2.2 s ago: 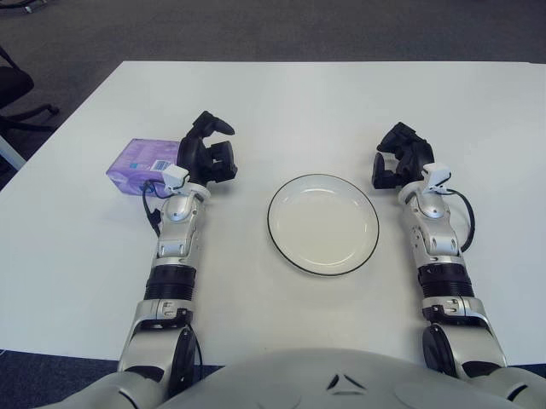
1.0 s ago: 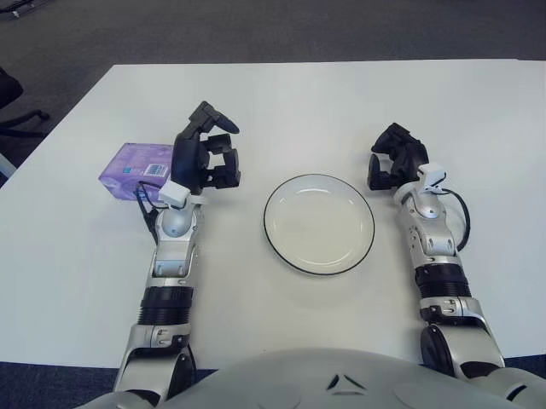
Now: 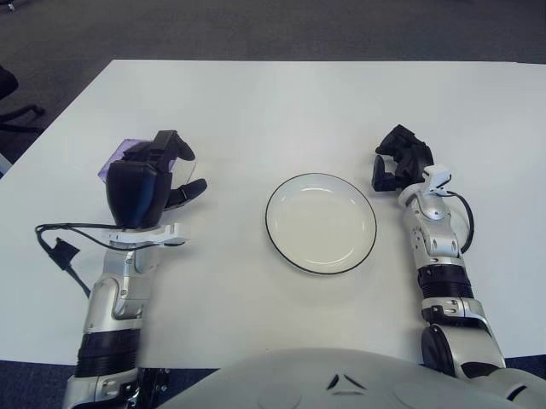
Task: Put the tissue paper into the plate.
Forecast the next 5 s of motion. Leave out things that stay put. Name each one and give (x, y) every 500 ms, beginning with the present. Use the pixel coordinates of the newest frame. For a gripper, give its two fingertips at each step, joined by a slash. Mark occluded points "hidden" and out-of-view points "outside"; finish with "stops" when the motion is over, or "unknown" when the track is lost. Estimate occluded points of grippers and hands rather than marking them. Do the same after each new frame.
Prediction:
purple tissue pack: (148, 167) (152, 165) (152, 165) (152, 165) (152, 165) (152, 165) (151, 165) (147, 161) (142, 157) stops
left gripper: (206, 181)/(194, 158) (197, 189)/(184, 151) (188, 197)/(180, 134) (185, 195)/(181, 120) (185, 194)/(189, 123) (186, 192)/(197, 125) (186, 191)/(202, 127) (182, 187)/(195, 125) (177, 182)/(188, 122) (175, 182)/(187, 129) (170, 178)/(184, 136)

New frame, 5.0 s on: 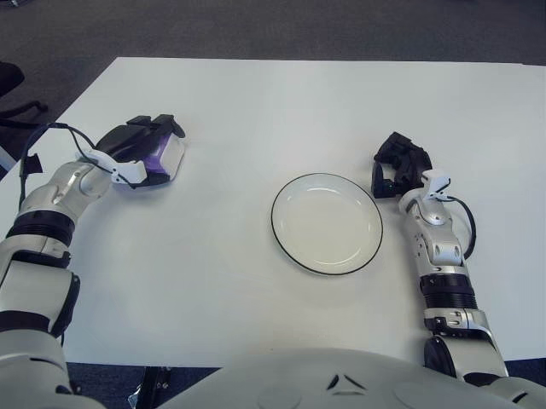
purple tissue pack: (142, 153) (165, 148) (212, 138) (261, 129) (301, 139) (320, 163) (333, 193) (335, 200) (340, 205) (342, 210) (341, 216)
left gripper: (170, 178)/(184, 136) (188, 176)/(206, 134) (230, 171)/(253, 127) (269, 173)/(303, 127) (295, 189)/(343, 144) (308, 211)/(365, 173) (319, 234)/(381, 204) (318, 248)/(379, 215) (327, 242)/(396, 201) (331, 237)/(404, 191) (332, 234)/(405, 184)
right gripper: (376, 163)/(375, 158) (376, 163)/(374, 159) (376, 164)/(375, 159) (375, 163)/(373, 159) (373, 162)/(372, 157) (374, 161)/(372, 156) (375, 159)/(374, 154) (370, 160)/(372, 154) (371, 156)/(374, 154) (369, 154)/(372, 152) (366, 154)/(365, 148)

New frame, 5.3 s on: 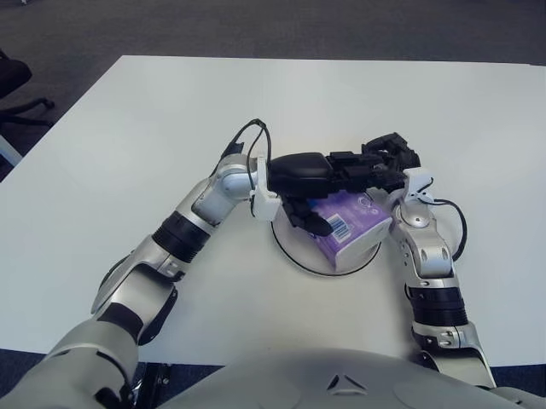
left gripper: (332, 232)/(406, 179) (306, 213)/(375, 150) (279, 198)/(330, 125) (256, 174)/(292, 111) (219, 148)/(237, 115) (195, 124)/(225, 131) (199, 127)/(207, 120) (210, 135)/(215, 130) (213, 136)/(219, 131) (216, 138)/(224, 133) (218, 139)/(226, 134)
right gripper: (364, 154)/(362, 147) (364, 155)/(363, 147) (369, 154)/(370, 151) stops

